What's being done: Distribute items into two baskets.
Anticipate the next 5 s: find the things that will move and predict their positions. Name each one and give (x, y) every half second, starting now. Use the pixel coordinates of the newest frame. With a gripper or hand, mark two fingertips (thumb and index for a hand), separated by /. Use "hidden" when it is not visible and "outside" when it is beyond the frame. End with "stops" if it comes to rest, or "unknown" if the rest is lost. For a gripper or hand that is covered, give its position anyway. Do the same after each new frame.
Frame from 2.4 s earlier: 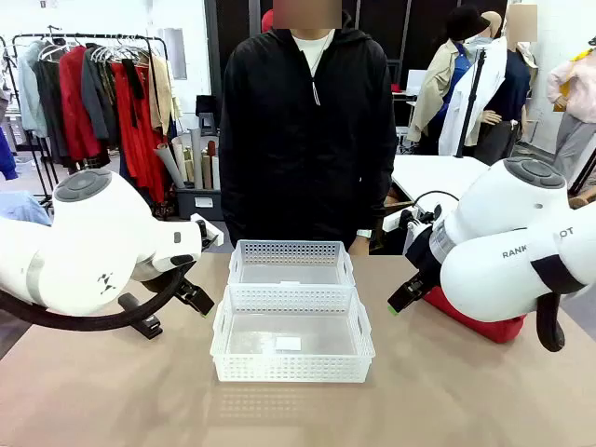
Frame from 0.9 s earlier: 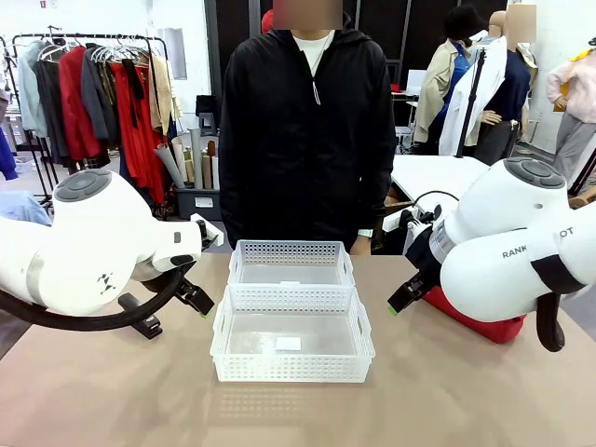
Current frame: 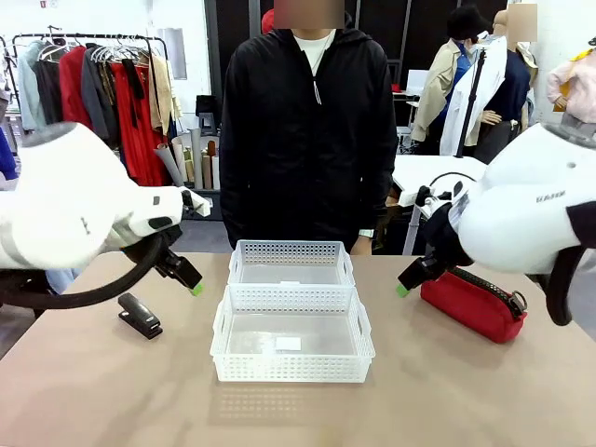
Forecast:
hand on the right: (351, 260)/(356, 272) (352, 260)/(357, 272) (354, 259)/(359, 271) (355, 256)/(361, 268) (371, 223)/(385, 230) (395, 183)/(422, 187) (392, 198)/(421, 206) (388, 213)/(420, 226) (392, 213)/(425, 227) (401, 217)/(433, 234) (402, 217)/(433, 234)
robot's left gripper: (198, 291)/(170, 273) (157, 240)/(136, 232) (95, 216)/(74, 219) (72, 212)/(58, 214) (85, 208)/(72, 208) (83, 185)/(70, 184) (83, 195)/(71, 194) stops
robot's right gripper: (431, 278)/(400, 292) (458, 253)/(430, 261) (505, 229)/(487, 220) (546, 230)/(534, 213) (555, 234)/(548, 215) (560, 238)/(553, 220) (563, 240)/(555, 222) (562, 240)/(554, 223) (562, 240)/(555, 223) (543, 233)/(526, 224) (527, 230)/(503, 233)

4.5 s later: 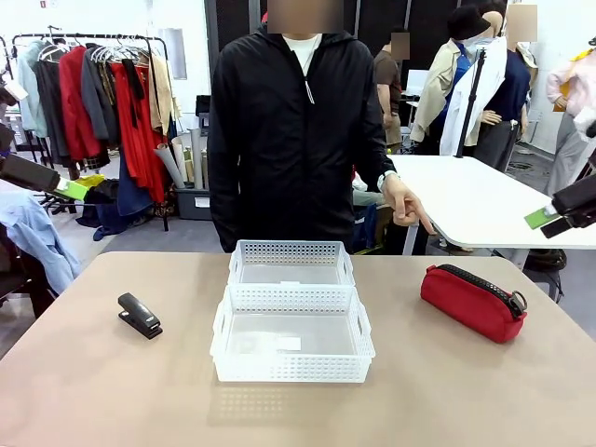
red zippered pencil case: (472, 303) (472, 303) (472, 303) (472, 303) (472, 303) (472, 303) (472, 303) (472, 303) (474, 302) (481, 290) (501, 249)
hand on the right: (401, 217)/(433, 234) (402, 217)/(433, 234) (403, 217)/(433, 234) (403, 218)/(433, 235) (402, 219)/(432, 236) (401, 220)/(431, 236) (400, 220)/(430, 237) (390, 226)/(414, 241) (353, 249)/(354, 256) (356, 257)/(361, 268) (356, 259)/(361, 270)
robot's right gripper: (543, 233)/(526, 224) (527, 230)/(503, 233) (514, 248)/(493, 257) (495, 259)/(475, 270) (485, 273)/(465, 285) (488, 294)/(468, 306) (486, 298)/(468, 309) (481, 303)/(473, 308) (480, 305)/(479, 306) (486, 293)/(484, 294) (510, 242)/(508, 243)

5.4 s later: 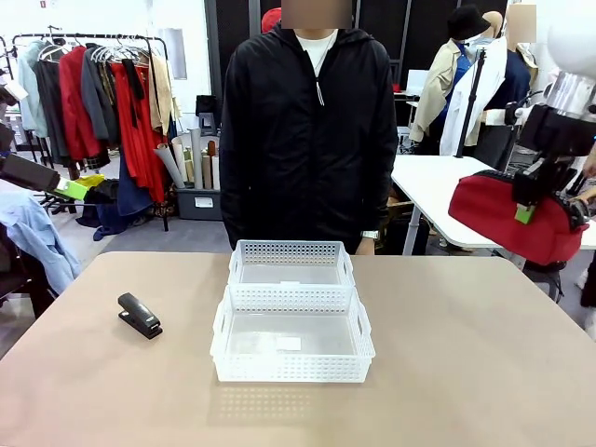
red zippered pencil case: (518, 217) (523, 213) (523, 213) (523, 213) (523, 213) (522, 215) (508, 213) (485, 207) (462, 201) (431, 202) (403, 210)
hand on the left: outside outside outside (317, 171)/(313, 180) (314, 186)/(301, 197) (310, 202)/(293, 216) (308, 206)/(291, 222) (306, 207)/(290, 223) stops
robot's right gripper: (524, 220)/(522, 221) (529, 218)/(527, 218) (529, 218)/(526, 218) (528, 218)/(526, 218) (528, 218)/(526, 218) (528, 219)/(525, 219) (524, 220)/(522, 220) (506, 206)/(504, 207) (472, 200)/(471, 201) (441, 204)/(440, 205) (414, 211)/(413, 212)

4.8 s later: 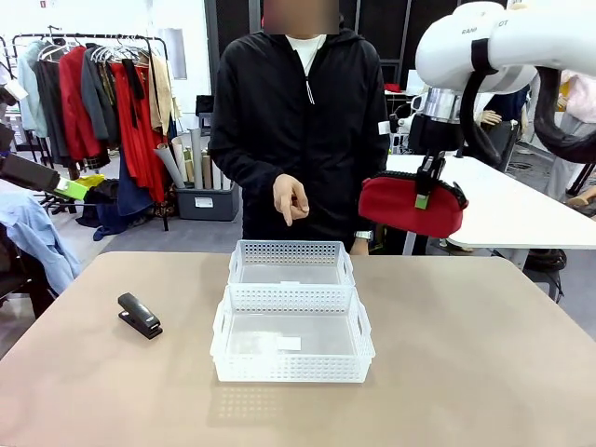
red zippered pencil case: (412, 204) (393, 216) (385, 225) (415, 227) (436, 235) (438, 240) stops
hand on the left: (305, 210)/(290, 225) (311, 203)/(296, 205) (319, 193)/(305, 178) (317, 195)/(304, 182) (315, 197)/(303, 185) (314, 197)/(303, 186) (318, 197)/(305, 187) (322, 198)/(310, 187) (321, 201)/(306, 196) (310, 228)/(288, 248) (306, 240)/(286, 266)
robot's right gripper: (422, 206)/(421, 207) (401, 219)/(401, 220) (389, 228)/(388, 228) (430, 225)/(430, 225) (447, 239)/(446, 239) (448, 245)/(448, 245) stops

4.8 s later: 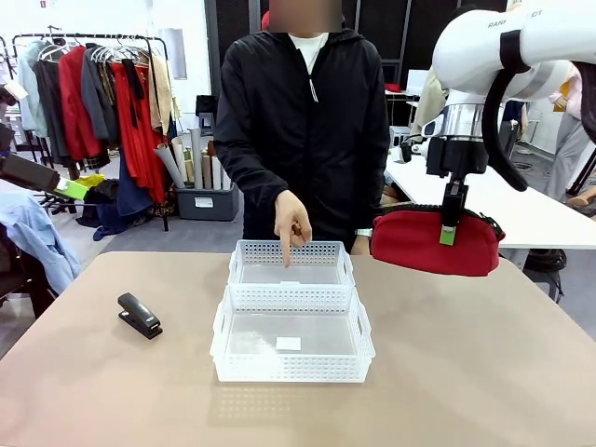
red zippered pencil case: (436, 240) (436, 240) (425, 250) (401, 261) (353, 274) (314, 282) (298, 288) (292, 304) (295, 324) (295, 333) (296, 334)
hand on the left: (308, 240)/(287, 267) (304, 238)/(284, 264) (303, 237)/(283, 263) (304, 238)/(284, 264) (307, 242)/(286, 267) (308, 241)/(285, 266) (306, 240)/(283, 264) (305, 240)/(283, 263) (305, 239)/(283, 263) outside (275, 221)/(266, 229)
robot's right gripper: (447, 244)/(447, 245) (447, 244)/(447, 245) (441, 248)/(441, 248) (416, 267)/(415, 268) (365, 279)/(365, 280) (324, 283)/(324, 285) (309, 293)/(309, 294) (302, 306)/(302, 308) (306, 330)/(305, 332) (305, 334)/(304, 336) (307, 326)/(304, 337)

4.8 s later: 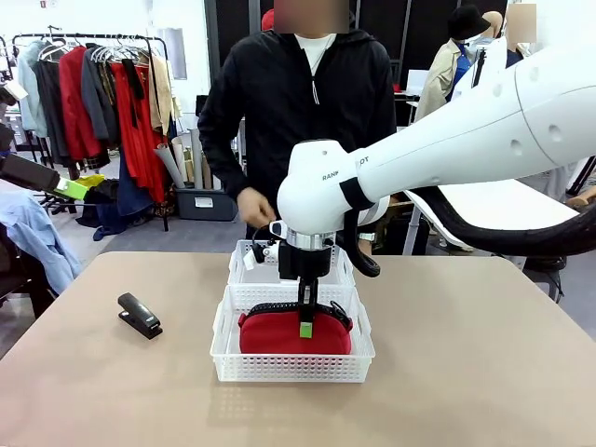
hand on the left: (275, 221)/(266, 229) outside outside outside outside outside outside outside outside outside (285, 161)/(280, 170)
robot's right gripper: (306, 331)/(304, 337) (310, 307)/(306, 325) (318, 300)/(314, 326) (318, 301)/(314, 326) (318, 301)/(314, 326) (329, 284)/(321, 308) (406, 234)/(388, 247) (498, 236)/(479, 233) (548, 234)/(538, 220) (527, 239)/(524, 226) (533, 238)/(529, 226)

